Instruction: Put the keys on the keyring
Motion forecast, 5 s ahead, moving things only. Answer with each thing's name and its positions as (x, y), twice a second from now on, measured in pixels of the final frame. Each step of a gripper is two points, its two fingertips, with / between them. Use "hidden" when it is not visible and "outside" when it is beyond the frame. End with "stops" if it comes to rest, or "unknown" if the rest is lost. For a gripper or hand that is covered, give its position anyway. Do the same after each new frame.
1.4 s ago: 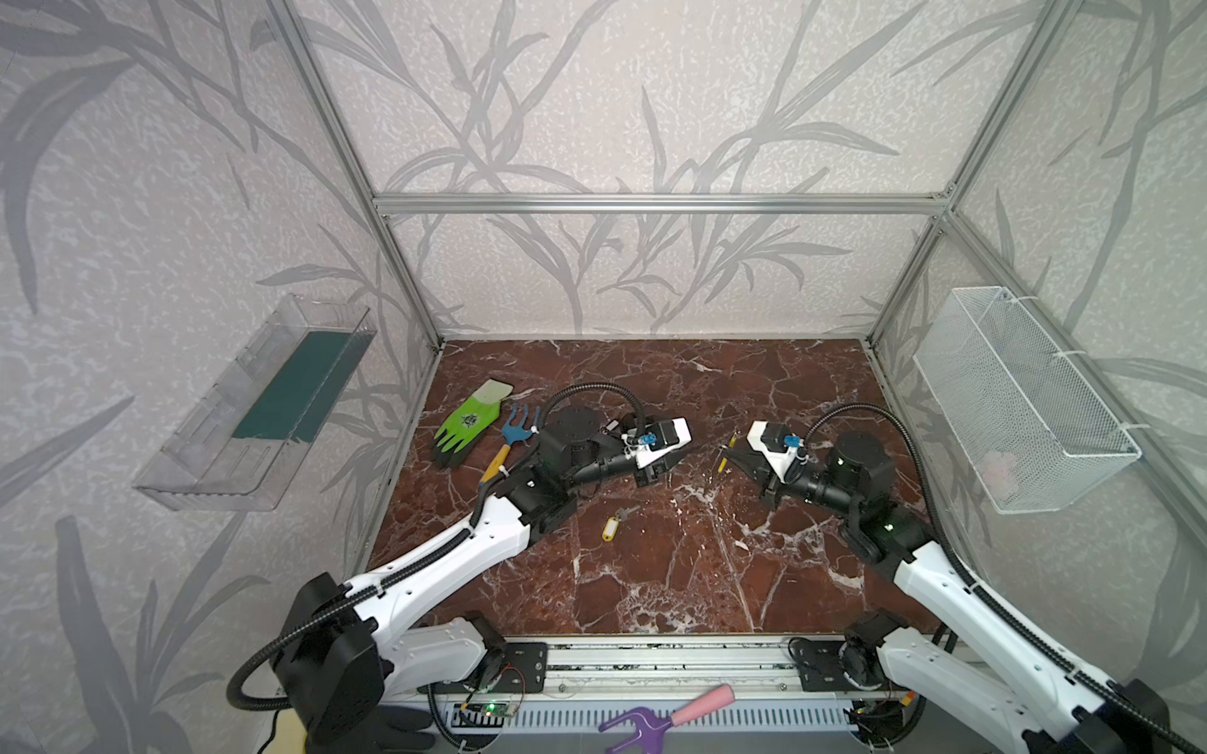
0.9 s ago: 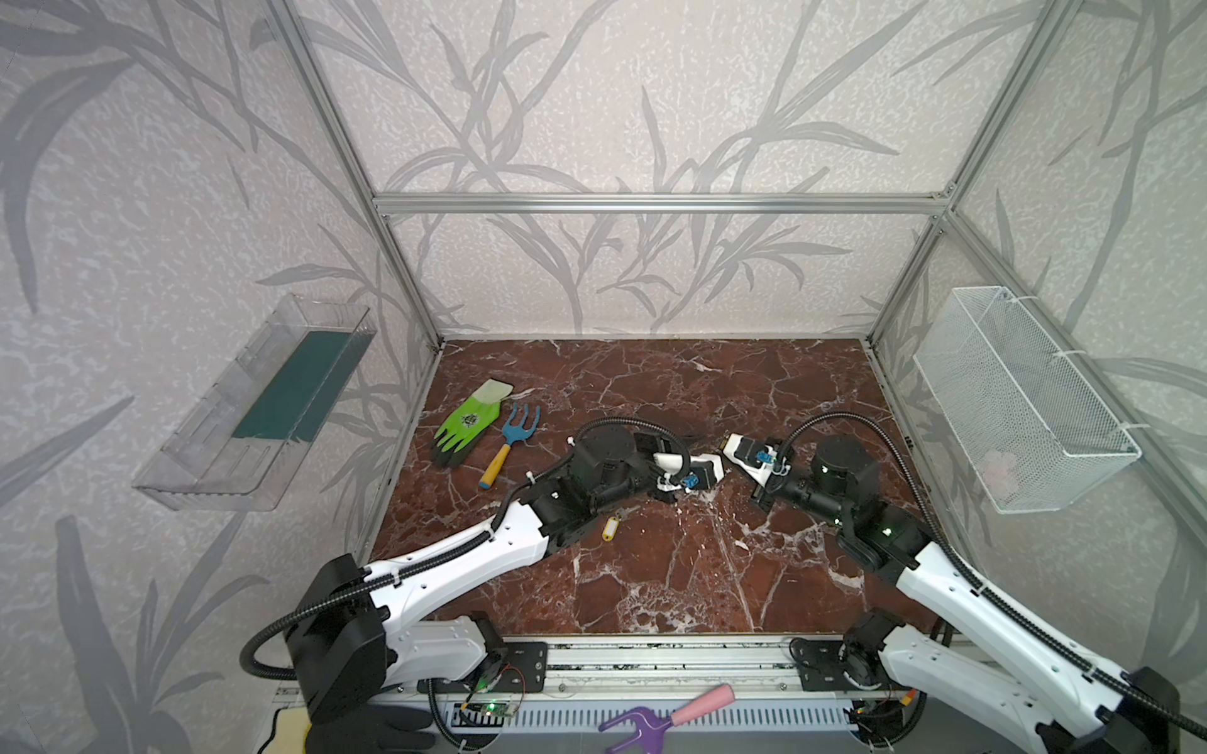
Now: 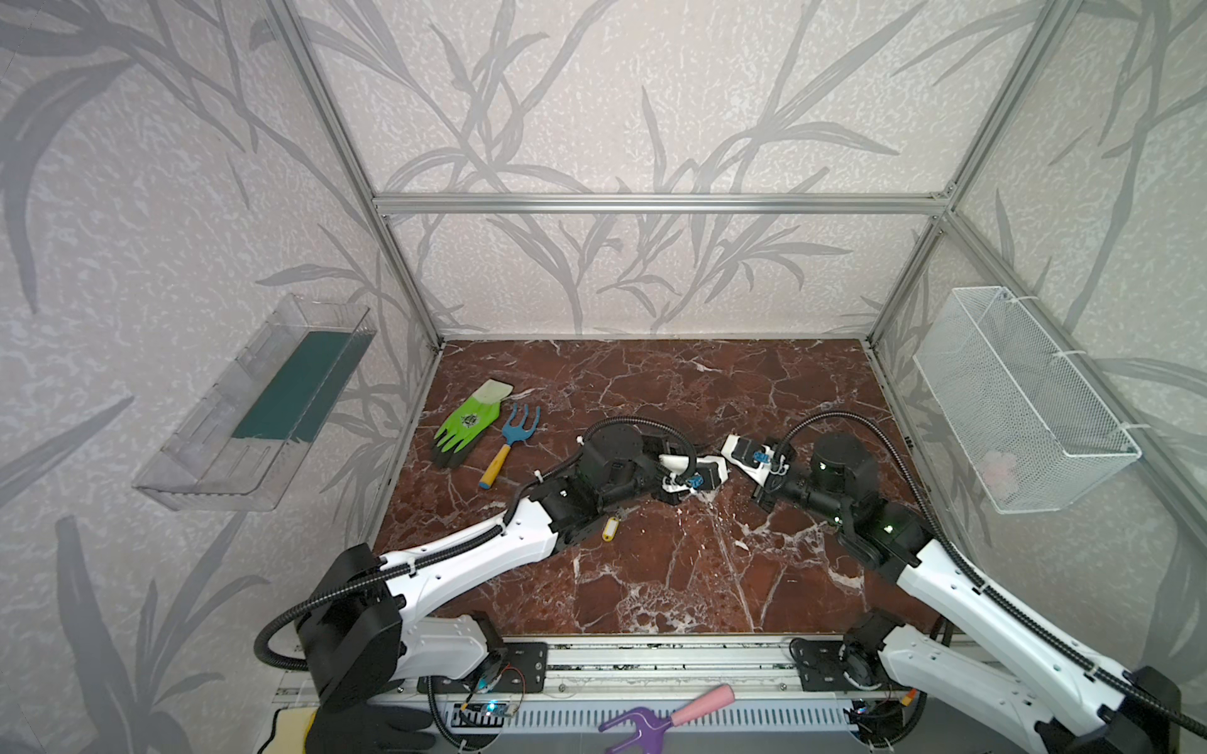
left gripper: (722, 471)/(719, 479) (723, 469)/(719, 476) (724, 467)/(720, 474) (721, 464)/(717, 472) (716, 461)/(712, 469) (710, 459)/(706, 466) (703, 457)/(699, 464) (697, 450)/(693, 458) (642, 438)/(636, 452) (627, 479)/(615, 493) (628, 507)/(612, 520)

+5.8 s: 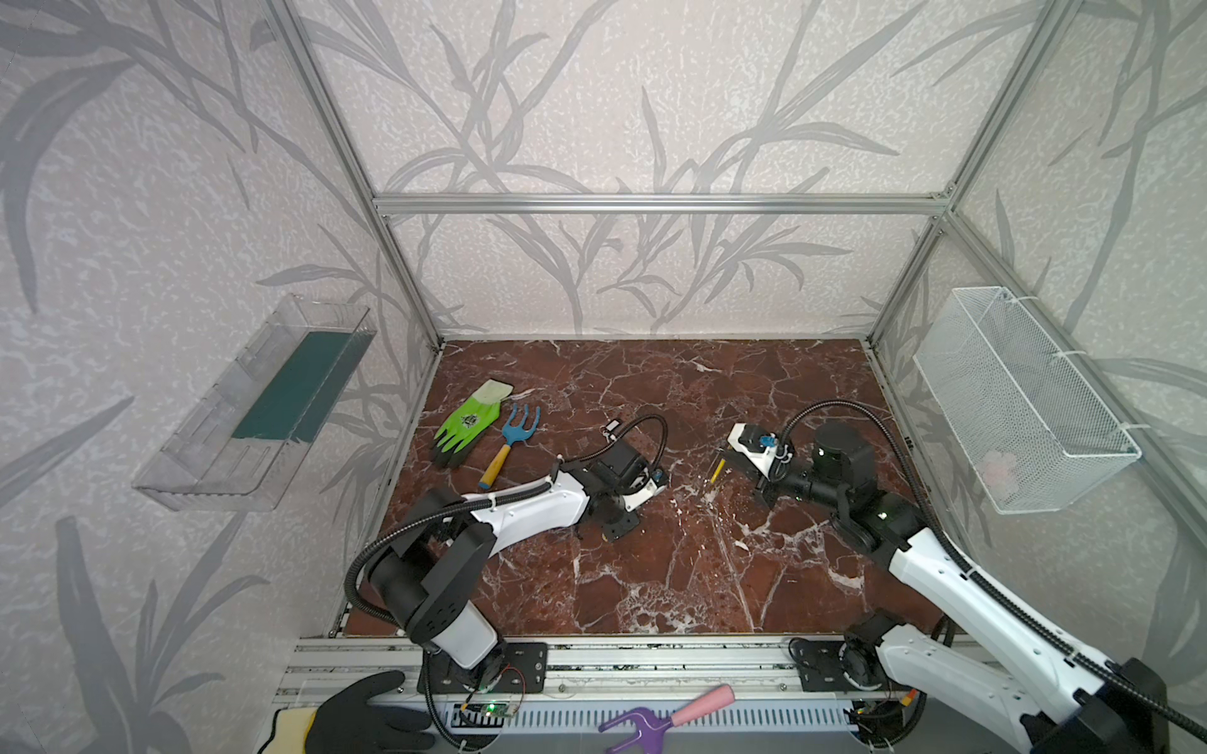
key with yellow tag: hidden hidden (609, 530) (609, 529) (609, 528) hidden hidden (683, 467) (690, 460) stops
left gripper: (632, 522)/(615, 533) (629, 521)/(615, 531) (626, 520)/(615, 527) (625, 520)/(617, 526) (624, 520)/(618, 524) (637, 514)/(632, 518) (661, 488)/(659, 492) (684, 459)/(682, 463) (696, 445)/(694, 449) (703, 445)/(702, 449) (705, 441)/(703, 445)

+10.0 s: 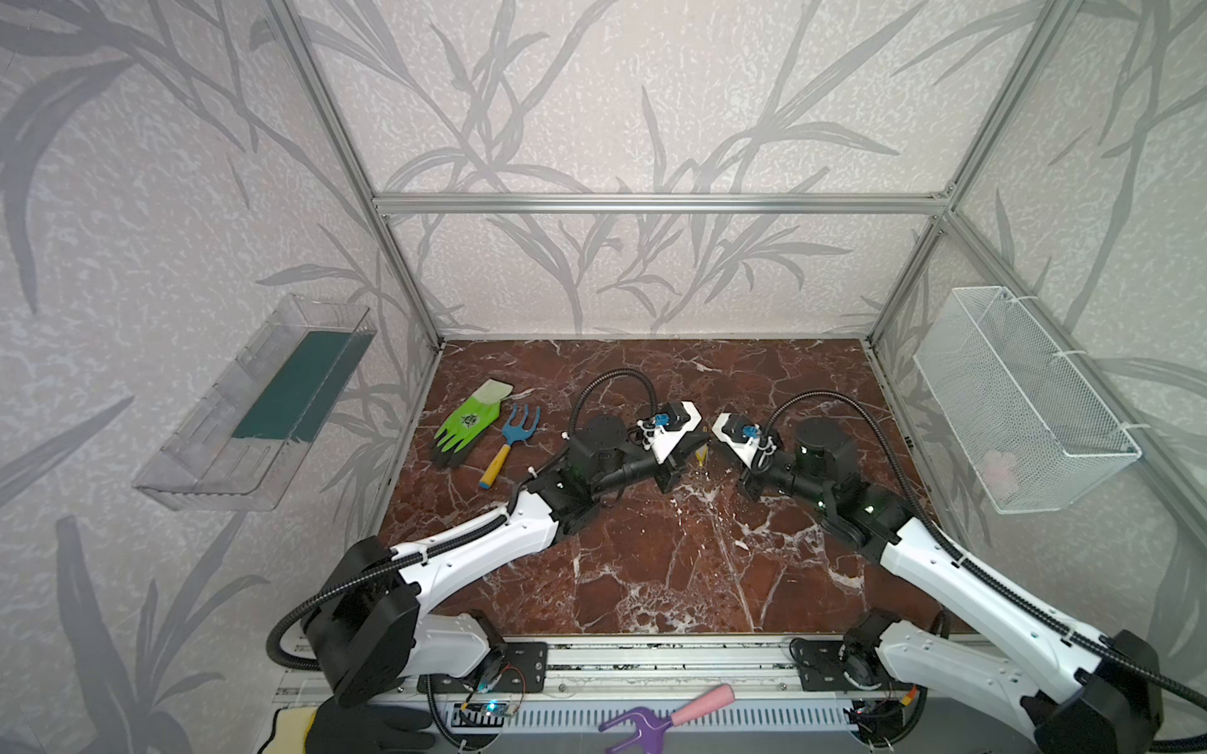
keyring with yellow tagged key: (705, 452) (707, 452) (706, 452) (706, 453) (707, 454) (704, 459) (695, 461) (688, 464) stops
key with yellow tag: (700, 452) (702, 454) (702, 453) (699, 453) (694, 454) (685, 456) (678, 464) (673, 473) stops
left gripper: (709, 435)/(707, 439) (711, 437)/(709, 441) (708, 437)/(706, 441) (706, 436)/(705, 439) (703, 437)/(701, 441) (694, 441)/(692, 444) (685, 449)/(683, 453) (681, 462)/(679, 466) stops
right gripper: (709, 439)/(709, 443) (711, 439)/(711, 443) (711, 439)/(711, 443) (711, 440)/(711, 443) (711, 442)/(711, 446) (707, 445)/(707, 448) (698, 449)/(698, 453) (688, 452)/(688, 456) stops

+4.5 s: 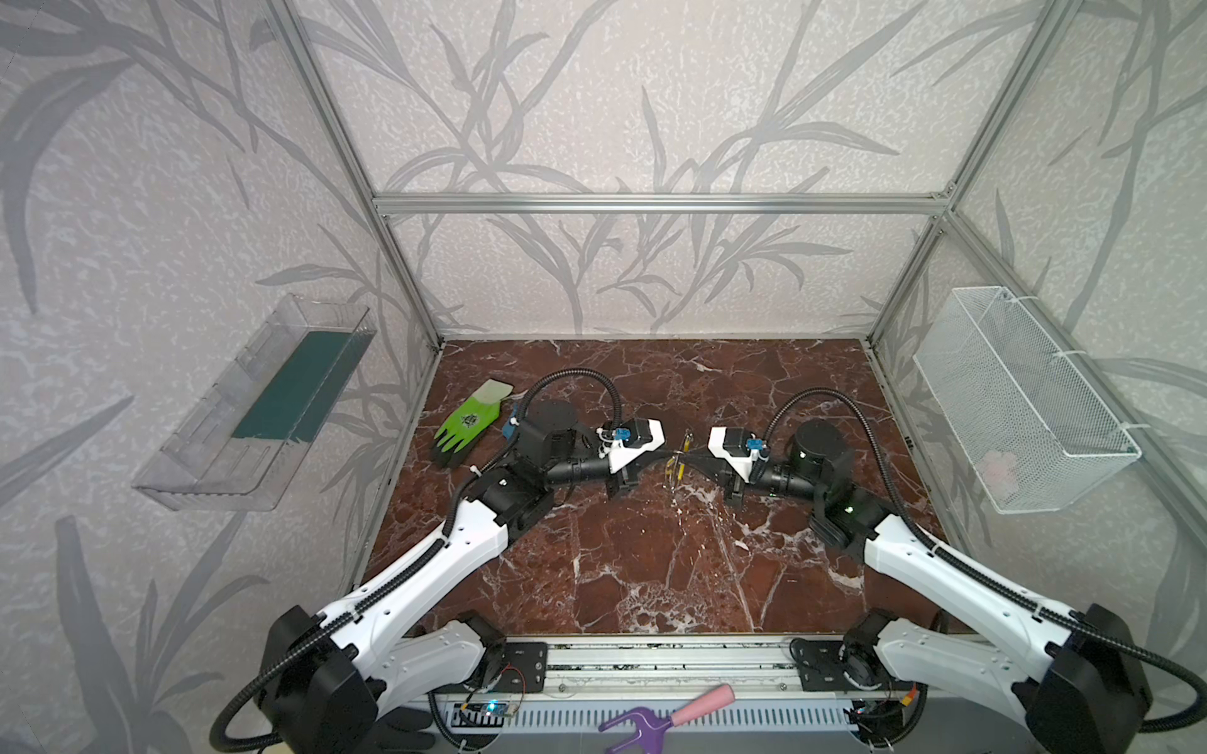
keyring with yellow tagged key: (683, 462) (679, 465) (671, 471) (671, 479) (666, 483) (668, 481) (667, 477) stops
key with yellow tag: (671, 466) (665, 469) (660, 471) (660, 483) (658, 486) hidden (660, 480) stops

